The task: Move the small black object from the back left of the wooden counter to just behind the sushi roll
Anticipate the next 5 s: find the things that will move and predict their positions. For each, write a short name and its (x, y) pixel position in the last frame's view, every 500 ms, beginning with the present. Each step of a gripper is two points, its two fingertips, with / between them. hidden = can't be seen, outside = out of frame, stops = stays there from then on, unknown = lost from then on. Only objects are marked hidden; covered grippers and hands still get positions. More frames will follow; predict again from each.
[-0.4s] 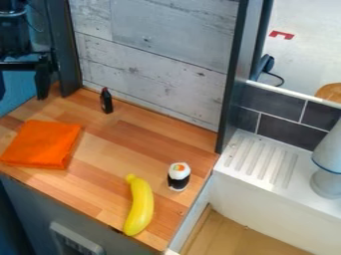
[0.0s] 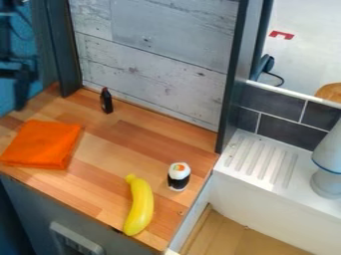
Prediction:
small black bottle: (107, 101) (107, 101) (107, 101) (107, 101) (106, 101) (105, 101) (105, 101) (104, 99) (106, 95) (129, 115) (150, 133)
black robot gripper: (0, 111)/(19, 111) (25, 106)/(47, 106) (49, 101)/(75, 102) (74, 96)/(103, 98) (82, 98)/(109, 98) (87, 100)/(110, 100) (91, 103)/(111, 102) (97, 102)/(111, 100) (98, 98)/(112, 97) (120, 119)/(135, 118) (141, 137)/(156, 137)

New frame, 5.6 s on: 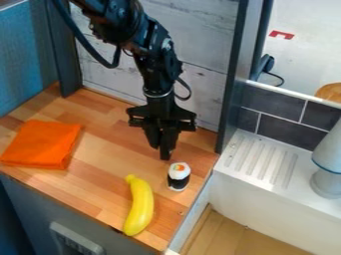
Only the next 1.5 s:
small black bottle: (165, 144) (167, 146) (166, 151) (165, 152)
black robot gripper: (155, 149)/(170, 151) (157, 150)/(173, 152) (156, 155)/(172, 158) (153, 157)/(174, 159)

